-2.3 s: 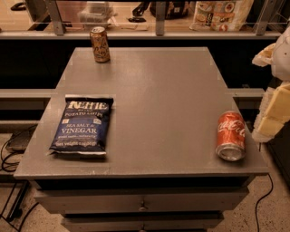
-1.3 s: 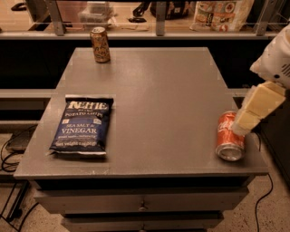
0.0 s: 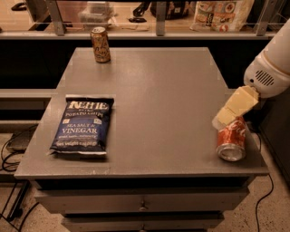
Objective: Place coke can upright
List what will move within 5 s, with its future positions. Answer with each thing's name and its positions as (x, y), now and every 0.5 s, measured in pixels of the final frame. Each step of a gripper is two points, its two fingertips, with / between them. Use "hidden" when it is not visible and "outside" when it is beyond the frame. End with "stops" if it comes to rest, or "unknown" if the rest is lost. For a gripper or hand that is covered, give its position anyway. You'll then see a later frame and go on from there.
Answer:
red Coca-Cola can: (231, 136) (231, 136) (231, 136) (231, 136) (231, 136) (234, 136) (244, 140) (253, 143) (249, 138) (244, 128) (242, 114)
robot gripper: (217, 125)/(248, 88) (212, 124)/(247, 95) (207, 123)/(246, 101) (207, 124)/(250, 106) (208, 126)/(254, 111) (213, 128)/(251, 116) (225, 125)/(246, 119) (236, 121)/(241, 118) (233, 114)/(238, 112) (230, 103)/(235, 102) (230, 88)/(233, 85)

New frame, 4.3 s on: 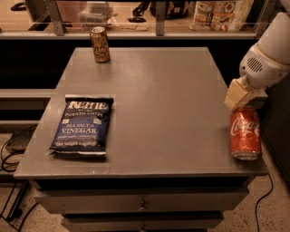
red Coca-Cola can: (245, 133) (243, 118) (241, 104) (237, 92) (232, 87) (227, 82) (218, 77) (208, 73) (200, 73) (192, 75) (186, 77)
robot gripper: (230, 108)/(236, 107) (230, 93)/(234, 91) (231, 78)/(232, 75) (230, 67)/(230, 62) (227, 61)/(227, 56) (224, 56)/(223, 50) (214, 52)/(215, 46) (203, 49)/(205, 43) (192, 53)/(194, 46) (185, 56)/(187, 50) (179, 58)/(182, 52)

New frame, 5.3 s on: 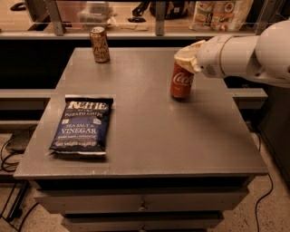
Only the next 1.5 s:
robot gripper: (177, 60)/(179, 53) (175, 60)/(178, 53) (172, 67)/(184, 51) (169, 74)/(189, 48)

